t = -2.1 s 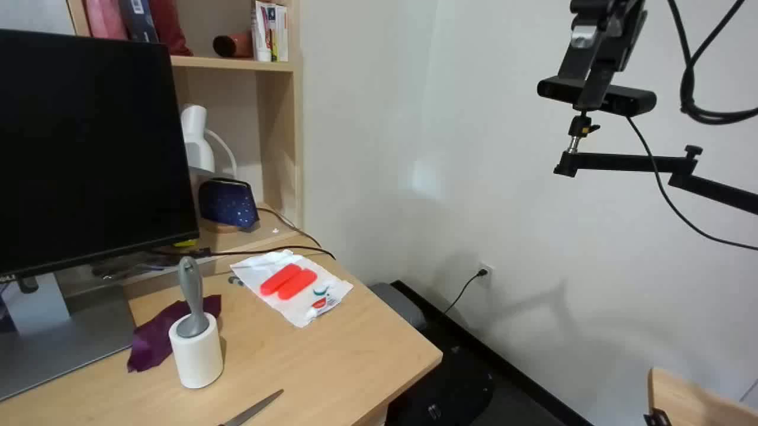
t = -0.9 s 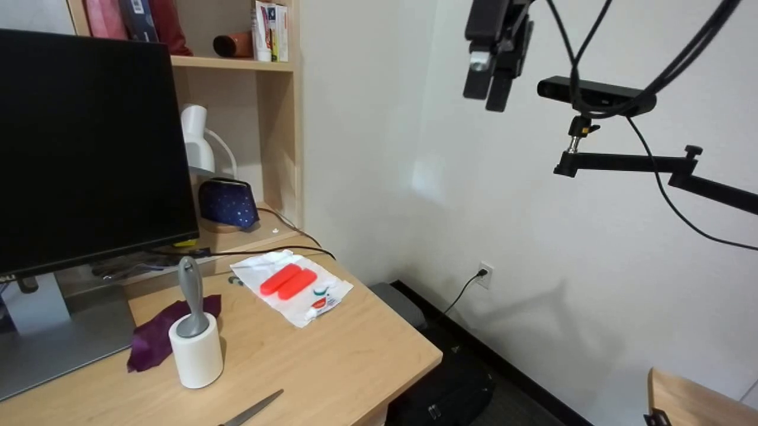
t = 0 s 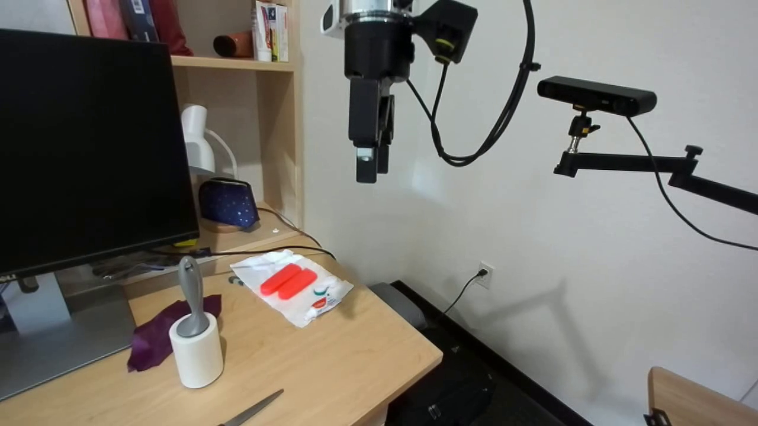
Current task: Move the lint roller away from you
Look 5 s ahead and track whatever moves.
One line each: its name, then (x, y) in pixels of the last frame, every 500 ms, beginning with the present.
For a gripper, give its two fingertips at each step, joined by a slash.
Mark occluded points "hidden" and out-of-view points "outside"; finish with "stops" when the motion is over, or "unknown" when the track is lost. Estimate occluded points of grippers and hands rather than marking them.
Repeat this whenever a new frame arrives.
gripper: (381, 173)/(368, 182) (373, 179)/(360, 189) (313, 214)/(304, 233) (257, 244)/(257, 268) (255, 247)/(256, 271) (239, 244)/(251, 269) (224, 242)/(242, 268) (221, 244)/(239, 270) (216, 246)/(239, 272) (215, 250)/(248, 272) (215, 250)/(247, 273)

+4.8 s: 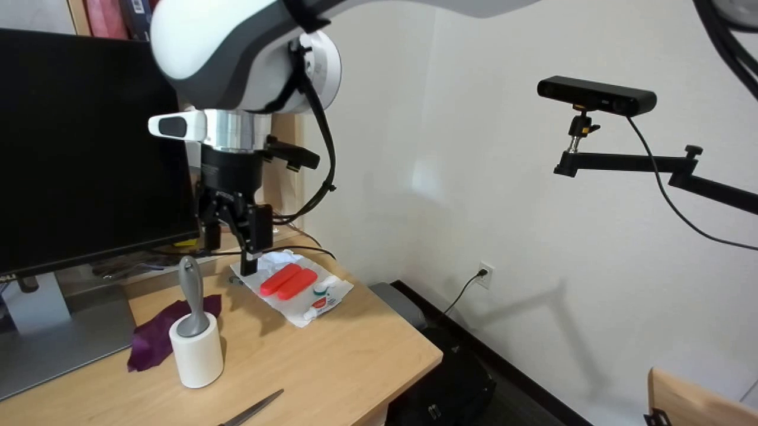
white lint roller with gray handle: (195, 334) (195, 334) (195, 334) (195, 334) (195, 334) (194, 325) (196, 296) (214, 277) (242, 276) stops
gripper: (215, 250)/(247, 273) (215, 250)/(247, 272) (215, 250)/(247, 273) (194, 244)/(226, 268) (174, 266)/(201, 290) (178, 278)/(190, 290) (181, 259)/(189, 268) (215, 216)/(221, 225) (242, 213)/(248, 221) (237, 220)/(243, 228) (248, 231)/(251, 235)

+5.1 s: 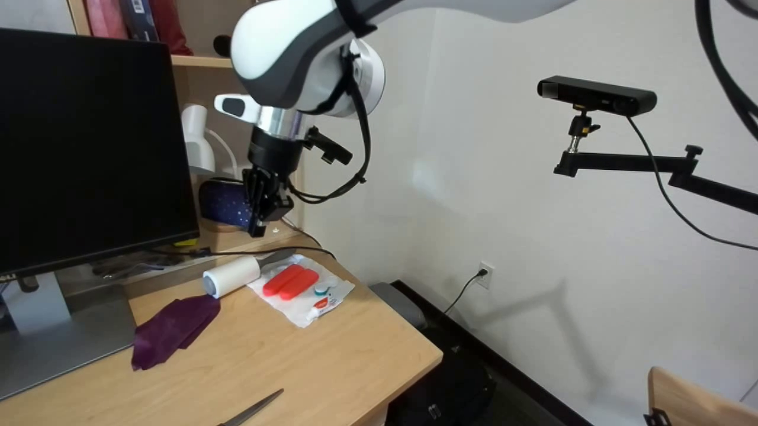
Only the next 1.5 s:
gripper: (254, 234)/(256, 236) (320, 239)/(322, 241) (314, 233)/(321, 244) (306, 228)/(299, 252)

